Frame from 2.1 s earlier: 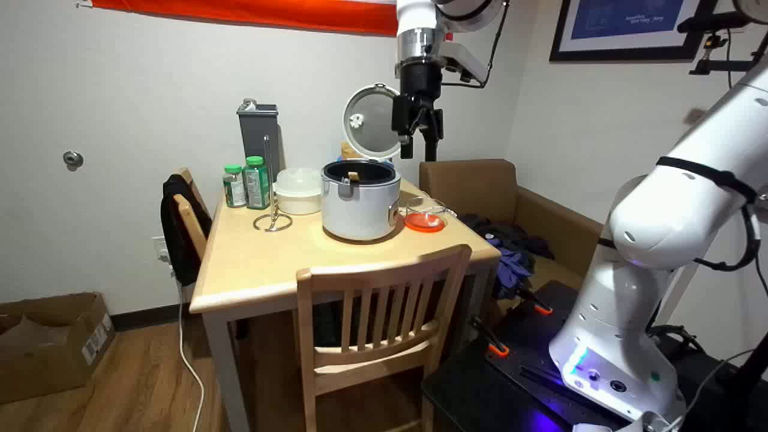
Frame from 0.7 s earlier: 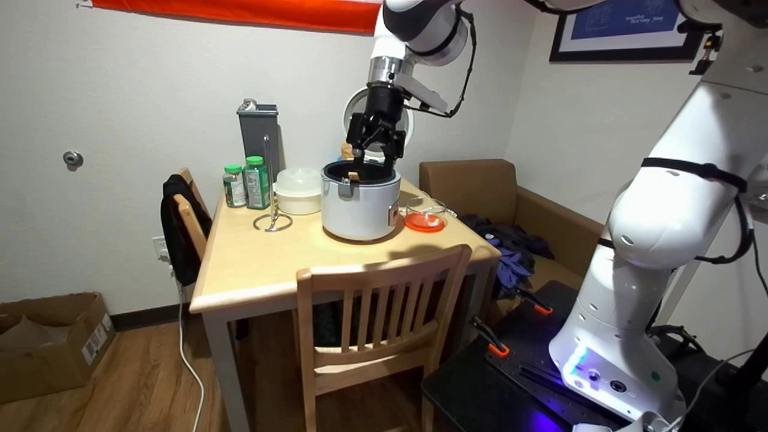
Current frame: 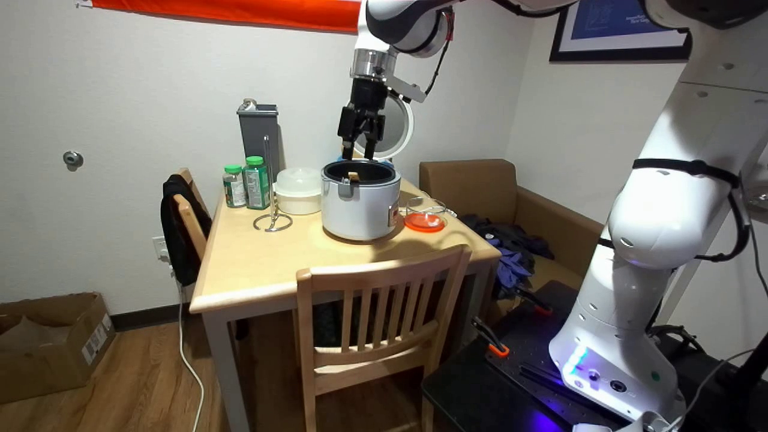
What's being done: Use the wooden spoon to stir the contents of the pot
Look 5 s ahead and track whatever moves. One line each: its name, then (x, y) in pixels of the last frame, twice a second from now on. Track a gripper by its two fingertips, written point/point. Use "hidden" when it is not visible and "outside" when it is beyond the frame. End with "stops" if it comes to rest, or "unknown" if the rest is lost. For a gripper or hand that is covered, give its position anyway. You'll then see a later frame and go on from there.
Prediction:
wooden spoon: (356, 194) (356, 194) (356, 194) (356, 194) (356, 194) (356, 194) (356, 194) (351, 184) (348, 178) (346, 169) (353, 161)
gripper: (367, 159)/(348, 159) (357, 138)/(340, 144) (354, 137)/(337, 143) (351, 143)/(337, 154) (359, 153)/(349, 169) (357, 164)/(348, 180) (358, 174)/(353, 182) (352, 158)/(350, 161) (353, 149)/(351, 152) (349, 139)/(347, 141) (356, 131)/(354, 133)

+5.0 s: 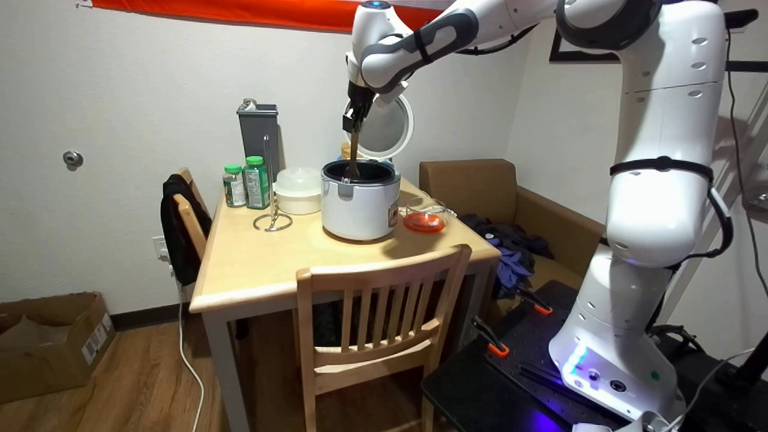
wooden spoon: (353, 161) (363, 159) (373, 158) (372, 158) (357, 160) (344, 159) (343, 157) (355, 157) (365, 156) (368, 155) (357, 158)
gripper: (356, 131)/(354, 133) (365, 129)/(362, 131) (375, 132)/(372, 134) (373, 134)/(371, 136) (357, 134)/(355, 137) (343, 131)/(341, 133) (341, 130)/(338, 132) (354, 129)/(352, 131) (362, 129)/(360, 131) (369, 126)/(367, 129) (354, 131)/(352, 133)

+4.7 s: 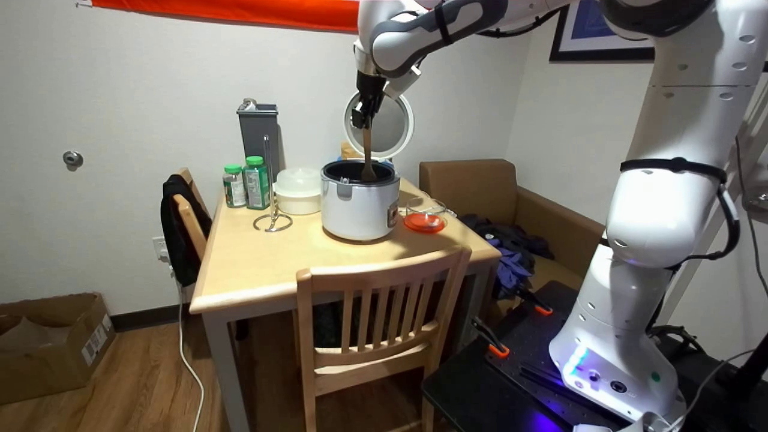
wooden spoon: (368, 155) (352, 159) (345, 158) (339, 156) (350, 156) (362, 156) (373, 155) (364, 159) (355, 164) (345, 163) (344, 161)
gripper: (367, 128)/(364, 130) (350, 131)/(347, 134) (342, 131)/(340, 134) (336, 130)/(334, 132) (348, 128)/(345, 130) (360, 128)/(358, 130) (371, 127)/(368, 129) (361, 139)/(359, 141) (355, 138)/(352, 140) (344, 136)/(341, 138) (343, 133)/(340, 134)

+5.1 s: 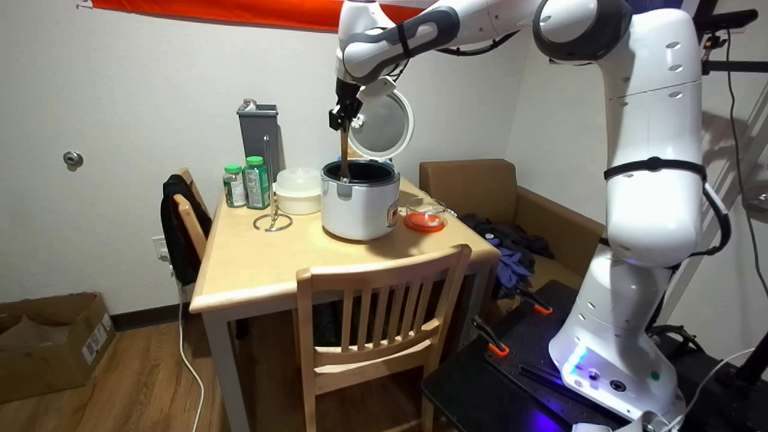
wooden spoon: (344, 161) (352, 164) (360, 167) (363, 170) (350, 172) (347, 170) (350, 167) (362, 166) (367, 169) stops
gripper: (345, 131)/(342, 133) (355, 132)/(352, 133) (365, 136)/(362, 138) (364, 143)/(361, 144) (350, 143)/(347, 145) (347, 142)/(344, 143) (349, 139)/(346, 141) (361, 136)/(358, 138) (375, 140)/(372, 142) (382, 138)/(379, 140) (372, 145)/(369, 147)

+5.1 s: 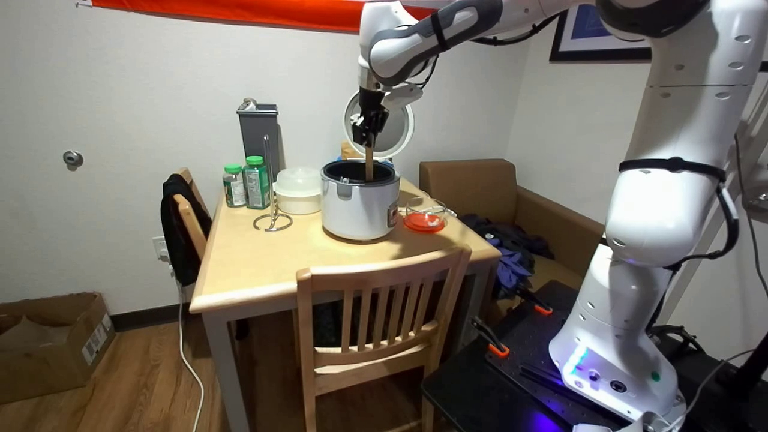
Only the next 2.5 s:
wooden spoon: (370, 174) (364, 174) (360, 174) (356, 176) (352, 183) (349, 186)
gripper: (370, 147)/(367, 149) (360, 148)/(357, 150) (354, 147)/(351, 149) (351, 148)/(347, 151) (346, 159)/(336, 165) (338, 146)/(326, 152)

